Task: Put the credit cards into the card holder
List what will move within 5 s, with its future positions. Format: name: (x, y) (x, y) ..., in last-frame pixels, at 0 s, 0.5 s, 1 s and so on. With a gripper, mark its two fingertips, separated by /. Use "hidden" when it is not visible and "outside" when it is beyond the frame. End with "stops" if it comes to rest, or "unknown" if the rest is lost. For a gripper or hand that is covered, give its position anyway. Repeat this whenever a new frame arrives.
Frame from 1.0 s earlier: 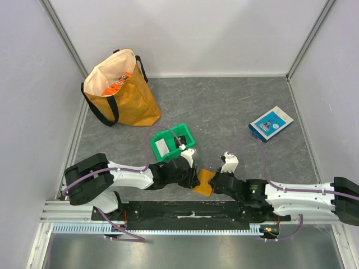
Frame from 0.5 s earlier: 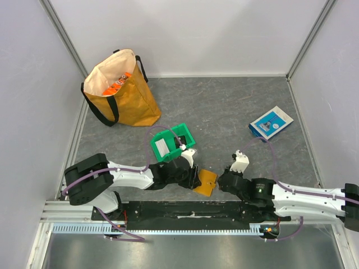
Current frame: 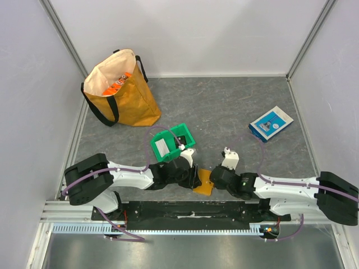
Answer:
robot's left gripper: (195, 182)/(201, 183) (195, 181)/(201, 182) (194, 179)/(201, 181) (196, 179)/(202, 180) (198, 179)/(202, 180) (198, 179)/(203, 180) (198, 179)/(203, 180) (198, 179)/(203, 180) (198, 178)/(203, 180) (196, 178)/(206, 181) (177, 170)/(193, 173)
robot's right gripper: (214, 179)/(214, 179) (214, 173)/(214, 173) (214, 179)/(214, 179) (210, 180)/(210, 180) (209, 179)/(209, 179) (213, 182)/(213, 182) (212, 181)/(212, 181) (210, 179)/(210, 179) (209, 177)/(209, 177) (209, 174)/(213, 174) (229, 142)/(247, 146)

